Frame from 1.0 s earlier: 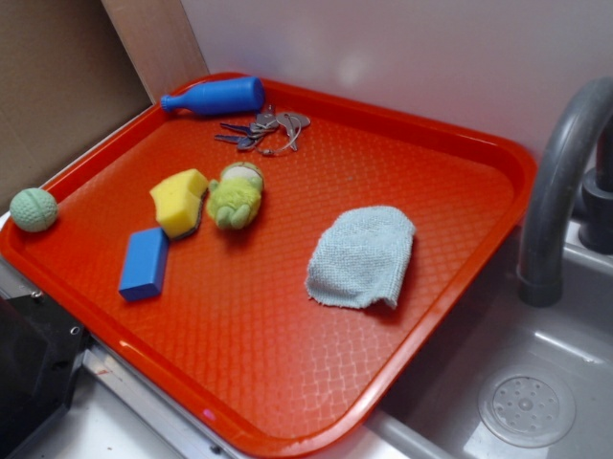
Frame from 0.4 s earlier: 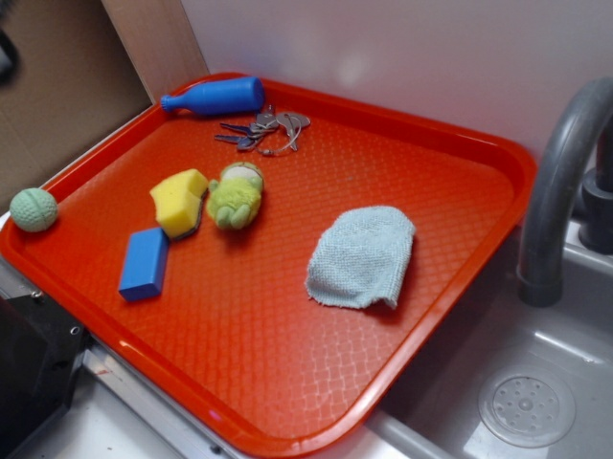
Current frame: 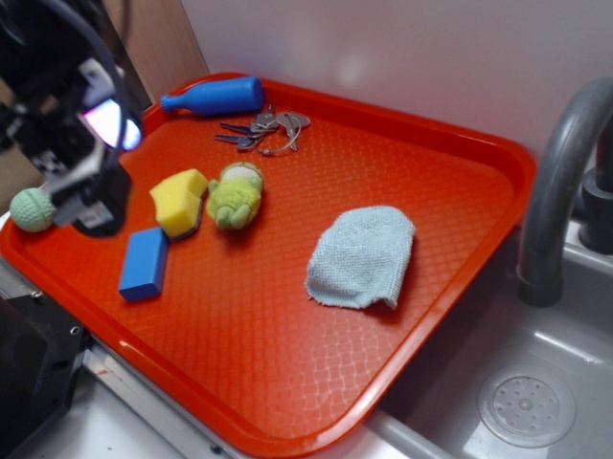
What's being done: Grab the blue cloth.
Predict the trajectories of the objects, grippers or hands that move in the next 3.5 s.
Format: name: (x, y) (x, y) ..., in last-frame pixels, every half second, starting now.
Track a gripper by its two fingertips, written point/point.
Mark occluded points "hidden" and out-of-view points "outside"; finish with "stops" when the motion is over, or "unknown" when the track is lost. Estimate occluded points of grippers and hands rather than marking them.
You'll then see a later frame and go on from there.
light blue cloth: (362, 257) (362, 257) (368, 255) (382, 250) (407, 224) (362, 164) (278, 80) (211, 13)
black robot gripper: (107, 226)/(133, 142) (141, 229)/(165, 148) (238, 269)/(253, 179) (348, 334)/(360, 227) (403, 299)/(404, 220) outside outside outside

